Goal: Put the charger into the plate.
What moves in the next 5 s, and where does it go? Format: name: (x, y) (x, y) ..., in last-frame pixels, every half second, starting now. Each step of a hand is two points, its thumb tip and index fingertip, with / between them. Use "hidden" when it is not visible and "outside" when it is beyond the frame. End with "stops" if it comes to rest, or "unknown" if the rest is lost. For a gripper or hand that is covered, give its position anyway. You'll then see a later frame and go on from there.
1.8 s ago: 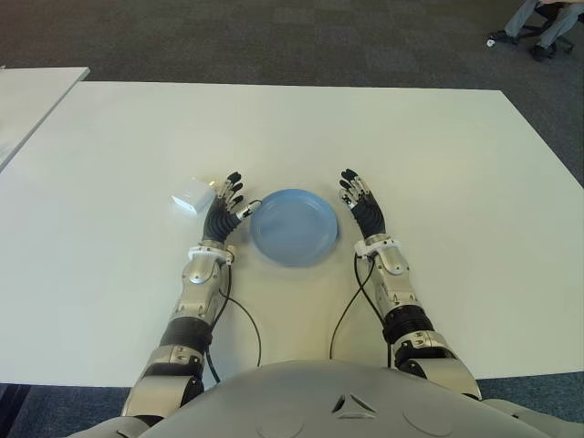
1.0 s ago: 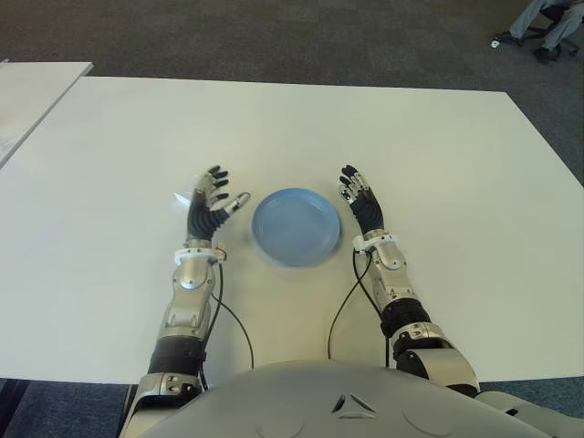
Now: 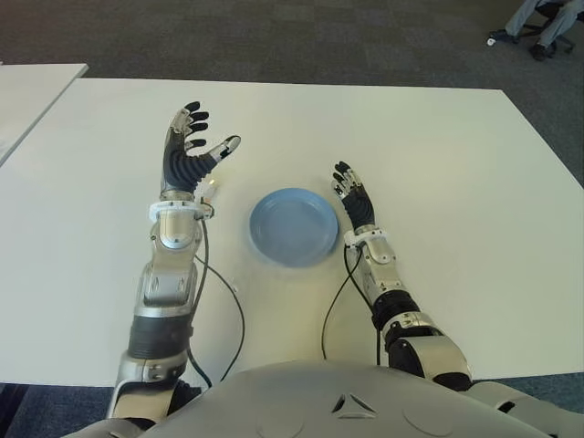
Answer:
white charger: (194, 194) (194, 194) (194, 194) (194, 194) (194, 194) (194, 194) (194, 194) (195, 194) (197, 192) (197, 187) (195, 182)
left robot hand: (239, 138)/(199, 103) (239, 154)/(205, 116) (240, 171)/(211, 128) (236, 182)/(208, 146) (233, 192)/(202, 163) (233, 196)/(198, 171) (224, 198)/(187, 176) (219, 203)/(181, 180) (216, 206)/(177, 182) (217, 199)/(179, 175) (218, 195)/(180, 171)

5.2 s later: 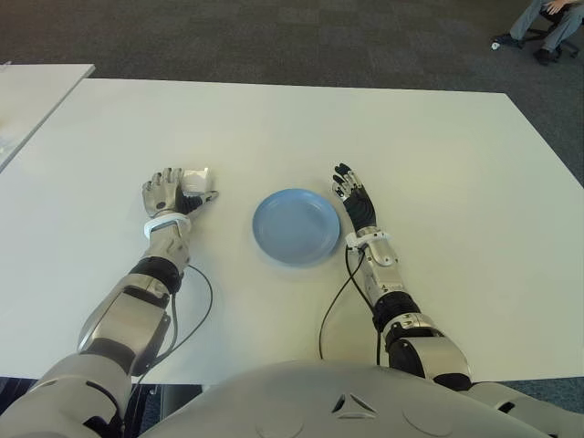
white charger: (194, 181) (191, 180) (186, 180) (187, 180) (187, 181) (188, 181) (193, 151) (212, 142) (239, 149) (266, 156) (290, 181)
left robot hand: (218, 193)/(181, 169) (218, 189)/(179, 167) (216, 186)/(176, 166) (216, 187)/(178, 166) (217, 188)/(181, 166) (217, 189)/(182, 165) (223, 162)/(185, 132) (243, 156)/(205, 121) (269, 164)/(235, 127) (295, 173)/(265, 133) (315, 201)/(292, 160)

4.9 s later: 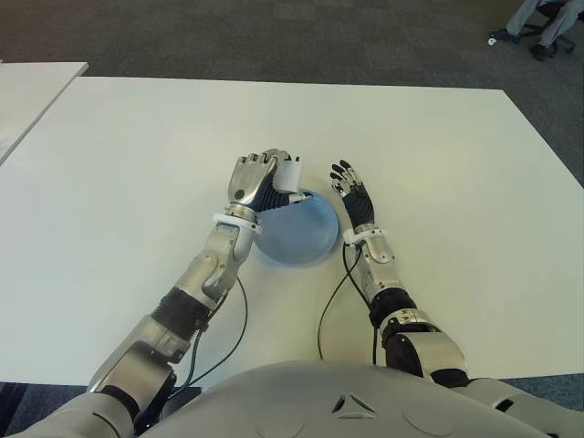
white charger: (287, 176) (299, 196) (304, 210) (308, 216) (312, 223) stops
left robot hand: (312, 195)/(288, 155) (321, 216)/(302, 174) (323, 232)/(308, 189) (324, 235)/(314, 186) (326, 238)/(321, 183) (327, 241)/(326, 181) (323, 237)/(323, 175) (308, 203)/(295, 139) (272, 170)/(244, 119) (242, 166)/(209, 135) (238, 183)/(210, 157)

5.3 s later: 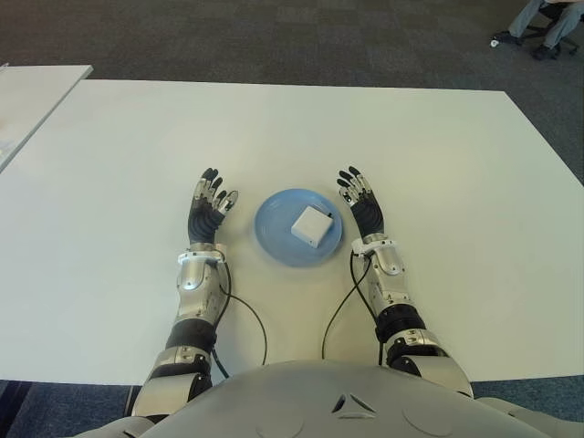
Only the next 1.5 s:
left robot hand: (236, 192)/(211, 169) (241, 192)/(217, 168) (246, 192)/(224, 167) (249, 193)/(228, 168)

